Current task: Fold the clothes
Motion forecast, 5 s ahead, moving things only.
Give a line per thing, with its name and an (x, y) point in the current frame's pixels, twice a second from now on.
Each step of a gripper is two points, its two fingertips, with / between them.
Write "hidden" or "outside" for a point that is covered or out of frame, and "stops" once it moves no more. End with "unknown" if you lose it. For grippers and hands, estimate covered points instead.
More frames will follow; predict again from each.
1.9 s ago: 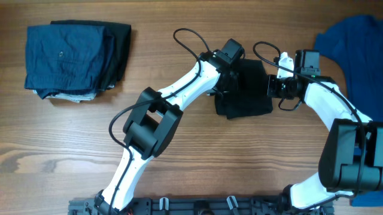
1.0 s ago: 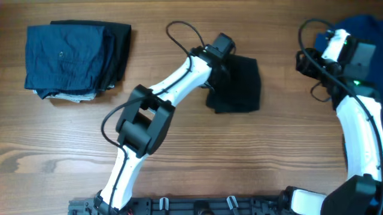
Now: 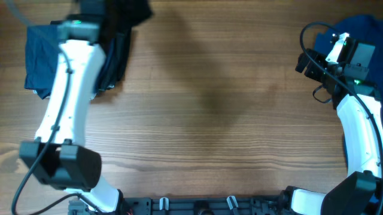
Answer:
folded black garment: (124, 10) (67, 27) (63, 44) (63, 47) (62, 47) (62, 48) (61, 48) stops
robot's left gripper: outside (45, 14)/(46, 13) (55, 51)/(55, 49) (37, 67)/(50, 41) (33, 41)/(33, 41) (37, 58)/(37, 58) (37, 65)/(37, 65) (59, 40)/(59, 40) (88, 62)/(88, 62) (46, 27)/(46, 27) (38, 57)/(38, 57)

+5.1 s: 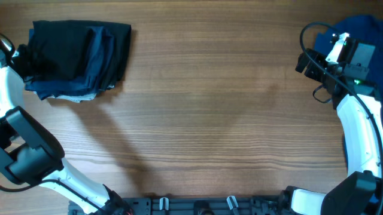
robot's left gripper: (39, 59)/(39, 59) (13, 11)/(13, 11) (39, 33)/(56, 6) stops
robot's right gripper: (302, 57)/(329, 67) (302, 57)/(329, 67) (302, 57)/(329, 67) (301, 57)/(329, 68) (327, 57)/(372, 63) (324, 135)/(368, 134) (297, 106)/(329, 107) (284, 105)/(313, 106) (280, 107)/(309, 111) stops

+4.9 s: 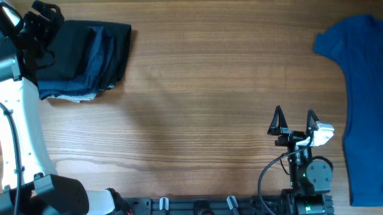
robot's left gripper: (39, 34)/(56, 7) (39, 34)/(56, 7) (39, 34)/(56, 7) (39, 34)/(56, 7) (40, 34)/(56, 7) (51, 31)/(69, 5) (76, 23)/(100, 1) (98, 79)/(124, 66) (111, 125)/(134, 114) (98, 118)/(121, 108) (95, 119)/(118, 110)
robot's right gripper: (280, 108)/(310, 110) (276, 111)/(310, 110) (272, 115)/(305, 112) (270, 118)/(301, 115) (277, 111)/(311, 109) (279, 110)/(314, 108) stops

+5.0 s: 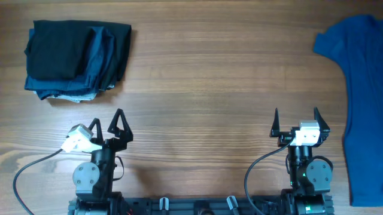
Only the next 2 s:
robot's left gripper: (95, 119)/(118, 110) (98, 121)/(120, 111) (97, 115)/(130, 114) (100, 112)/(134, 117) (100, 112)/(134, 117)

